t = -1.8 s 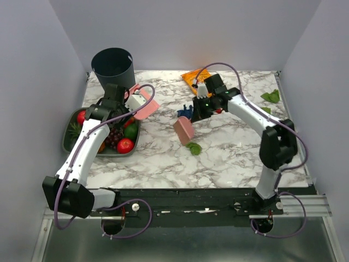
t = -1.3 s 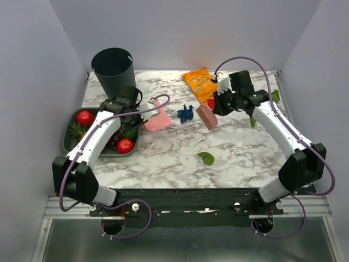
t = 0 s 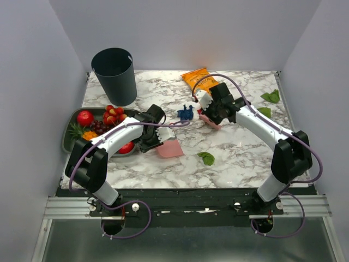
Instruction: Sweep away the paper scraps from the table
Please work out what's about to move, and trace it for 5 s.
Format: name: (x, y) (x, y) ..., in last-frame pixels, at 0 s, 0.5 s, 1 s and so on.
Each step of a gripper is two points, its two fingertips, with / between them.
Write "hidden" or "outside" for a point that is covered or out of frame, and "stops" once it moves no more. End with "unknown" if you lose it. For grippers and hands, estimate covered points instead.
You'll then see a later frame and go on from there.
pink dustpan: (168, 147) (168, 149) (170, 150) (172, 150) (173, 149) (174, 149) (175, 148) (178, 143) (178, 120) (152, 77) (124, 52)
pink hand brush: (210, 120) (206, 129) (202, 132) (194, 135) (202, 121) (207, 121) (193, 135) (202, 127) (219, 111) (217, 121) (216, 127)
red paper scrap: (202, 113) (195, 127) (194, 128) (192, 131) (191, 132) (189, 134) (178, 143) (180, 138) (179, 117) (152, 75) (125, 50)
white paper scrap: (194, 111) (184, 134) (182, 140) (179, 149) (178, 152) (178, 152) (179, 152) (182, 147) (180, 127) (154, 85) (130, 62)
robot's left gripper: (144, 148)/(145, 152) (144, 149)/(146, 154) (145, 150)/(147, 155) (149, 149)/(150, 154) (149, 149)/(150, 154) (149, 149)/(150, 154) (150, 149)/(151, 153) (153, 147)/(154, 151) (155, 130)/(157, 134) (133, 92)/(137, 96) (94, 66)/(100, 69)
robot's right gripper: (210, 120)/(211, 120) (210, 125)/(210, 124) (209, 129)/(209, 129) (193, 132)/(193, 132) (205, 117)/(206, 117) (211, 116)/(212, 116) (194, 133)/(195, 132) (206, 125)/(206, 124) (224, 109)/(225, 108) (222, 120)/(223, 119) (222, 123)/(223, 123)

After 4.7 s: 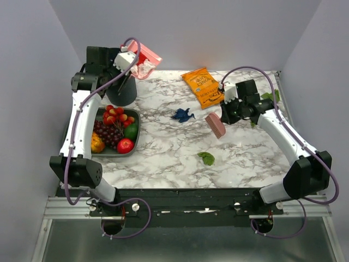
pink dustpan: (142, 60) (111, 47) (94, 39) (94, 39) (122, 54) (165, 77) (183, 105) (184, 125) (176, 138) (164, 159) (167, 160)
pink hand brush: (216, 125) (216, 129) (216, 131) (216, 132) (231, 122) (256, 104) hidden hidden (254, 120) (228, 139) (217, 143)
red paper scrap: (141, 58) (115, 45) (105, 43) (114, 56) hidden hidden hidden hidden hidden hidden hidden
white paper scrap: (144, 68) (120, 59) hidden (116, 72) hidden hidden hidden hidden hidden hidden hidden
small green paper scrap: (206, 158) (206, 158) (206, 158) (206, 158) (206, 158) (206, 158) (206, 158) (206, 158) (204, 160) (201, 163) (199, 166)
wide green paper scrap: (271, 97) (271, 97) (271, 97) (271, 97) hidden hidden hidden (268, 104) (244, 122) (210, 137) (201, 135)
long green paper scrap: (260, 115) hidden hidden hidden hidden (260, 115) (260, 115) (260, 116) (241, 130) (210, 153) (202, 156)
robot's left gripper: (120, 83)/(124, 87) (84, 67)/(90, 70) (69, 58)/(73, 63) (71, 54)/(73, 59) (67, 40)/(68, 46) (127, 51)/(131, 56) (157, 126)/(158, 131) (157, 128)/(158, 133) (152, 136)/(153, 141) (139, 153)/(139, 158) (139, 156)/(139, 161)
robot's right gripper: (222, 120)/(223, 120) (222, 125)/(223, 125) (222, 126)/(223, 126) (223, 128)/(224, 128) (224, 128)/(224, 127) (245, 91)/(246, 91) (284, 85)/(285, 85) (274, 93)/(275, 93) (240, 117)/(241, 116) (233, 135)/(233, 134) (243, 132)/(244, 132)

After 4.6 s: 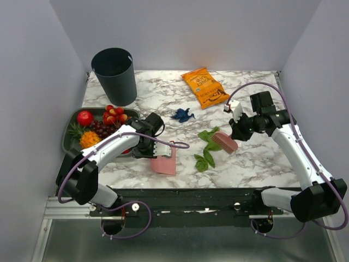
pink dustpan: (163, 160) (168, 159) (173, 159) (180, 156) (162, 152) (160, 154) (158, 157) (159, 160) (169, 159) (183, 153) (179, 146)
pink hand brush: (225, 141) (215, 144) (205, 146) (201, 141) (200, 120) (198, 131) (204, 137) (219, 136) (215, 141) (200, 145) (200, 136)
small green paper scrap: (201, 163) (199, 167) (197, 170) (200, 165) (194, 162) (195, 161) (195, 160) (195, 160) (195, 168) (195, 181) (195, 181)
wide green paper scrap: (210, 137) (198, 135) (186, 132) (178, 130) (176, 130) (184, 138) (195, 142) (205, 144) (199, 151) (187, 159) (183, 148)
long green paper scrap: (210, 153) (200, 157) (189, 161) (184, 161) (178, 152) (178, 154) (177, 155) (179, 155) (179, 156) (179, 156) (173, 146)
robot's left gripper: (139, 153)/(138, 158) (140, 156)/(140, 161) (147, 159)/(147, 163) (156, 154)/(156, 158) (136, 153)/(137, 158) (130, 157)/(131, 162) (132, 157)/(133, 161) (131, 156)/(131, 161) (142, 157)/(142, 161) (160, 152)/(161, 157) (150, 150)/(152, 155)
robot's right gripper: (232, 137)/(233, 136) (244, 134)/(245, 133) (226, 140)/(227, 140) (210, 133)/(211, 133) (208, 114)/(208, 113) (188, 117)/(189, 117) (214, 135)/(215, 134) (228, 128)/(229, 127) (216, 136)/(217, 136) (203, 140)/(204, 140) (210, 129)/(210, 129)

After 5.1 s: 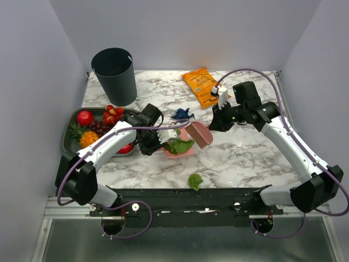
pink dustpan: (177, 144) (171, 147) (171, 117) (159, 65) (125, 40) (98, 34) (89, 30) (88, 26) (82, 16) (118, 37) (145, 74)
pink hand brush: (200, 134) (209, 148) (208, 151) (208, 147) (208, 144) (208, 144) (208, 145) (209, 147) (209, 147) (203, 152) (200, 171)
wide green paper scrap: (182, 146) (174, 148) (172, 123) (161, 69) (128, 44) (102, 39) (93, 35) (105, 41) hidden hidden hidden
long green paper scrap: (172, 144) (166, 145) (165, 116) (153, 64) (118, 36) (93, 28) (88, 25) (103, 52) hidden hidden hidden
robot's left gripper: (150, 150)/(151, 155) (143, 153)/(144, 158) (142, 130)/(144, 135) (141, 84)/(145, 87) (106, 63)/(112, 66) (67, 56)/(72, 60) (56, 43)/(60, 49) (56, 29)/(58, 35) (51, 20)/(52, 26) (68, 37)/(72, 42) (121, 94)/(125, 98)
robot's right gripper: (210, 128)/(210, 127) (217, 142)/(218, 141) (215, 144)/(216, 143) (215, 140)/(216, 140) (215, 138)/(215, 137) (214, 137)/(215, 137) (215, 138)/(215, 138) (216, 142)/(216, 141) (216, 142)/(216, 141) (211, 132)/(211, 131) (207, 162)/(207, 161)

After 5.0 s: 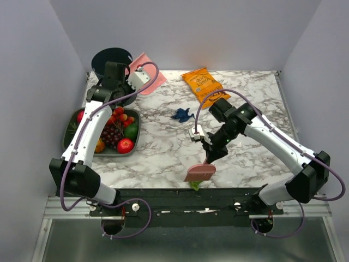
pink dustpan: (145, 74) (151, 94) (150, 107) (145, 117) (142, 130) (144, 134) (156, 141) (175, 156) (186, 154) (192, 152) (187, 139)
pink hand brush: (200, 171) (199, 174) (196, 150) (192, 116) (184, 111) (200, 124) (217, 127) (243, 135) (235, 142) (216, 144) (209, 148)
blue paper scrap: (183, 115) (183, 115) (183, 115) (183, 115) (183, 116) (208, 132) (220, 141) (220, 141) (219, 140) hidden (183, 141)
small green paper scrap: (195, 181) (195, 183) (198, 169) (201, 148) (201, 148) (213, 156) (219, 159) (219, 159) (219, 159) (183, 178) (169, 186)
robot's left gripper: (121, 93)/(125, 97) (128, 111)/(131, 116) (122, 121)/(125, 126) (115, 131)/(118, 136) (110, 142)/(113, 147) (112, 142)/(114, 147) (128, 143)/(130, 149) (149, 156)/(149, 161) (161, 152)/(161, 157) (171, 148)/(171, 152) (161, 142)/(162, 147)
robot's right gripper: (207, 161)/(207, 161) (199, 166)/(198, 166) (206, 140)/(206, 140) (200, 101)/(201, 101) (189, 101)/(190, 101) (212, 123)/(213, 123) (228, 116)/(229, 116) (249, 132)/(250, 132) (235, 137)/(236, 137) (212, 139)/(213, 139) (222, 140)/(222, 139)

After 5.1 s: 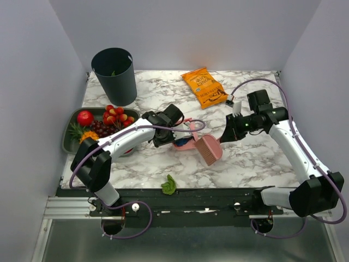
pink dustpan: (184, 135) (172, 127) (169, 123) (166, 123) (166, 147) (171, 157) (184, 156) (192, 147) (203, 130) (194, 100) (164, 61)
pink hand brush: (210, 149) (181, 177) (176, 166) (200, 149) (211, 139) (212, 142) (202, 140) (210, 119) (226, 99) (230, 108) (227, 110)
blue paper scrap: (183, 141) (171, 132) (167, 128) (166, 130) (164, 152) (172, 163) (186, 160) (193, 153) (204, 138) (195, 108) (169, 71)
small green paper scrap: (169, 186) (169, 186) (168, 181) (192, 159) (197, 156) (198, 155) (195, 153) (198, 140) (204, 122) (200, 110) hidden
robot's left gripper: (158, 140)/(159, 144) (146, 136)/(148, 140) (141, 133)/(144, 137) (139, 135)/(142, 139) (136, 149)/(138, 154) (143, 159)/(144, 164) (159, 154)/(159, 159) (169, 149)/(170, 154) (178, 137)/(179, 142) (169, 112)/(171, 117) (137, 83)/(142, 88)
robot's right gripper: (220, 141)/(221, 140) (192, 163)/(192, 163) (185, 154)/(185, 153) (210, 139)/(210, 139) (217, 130)/(218, 129) (221, 135)/(221, 135) (207, 132)/(208, 132) (214, 114)/(215, 114) (230, 89)/(231, 88) (236, 104)/(237, 104) (235, 106)/(236, 106)

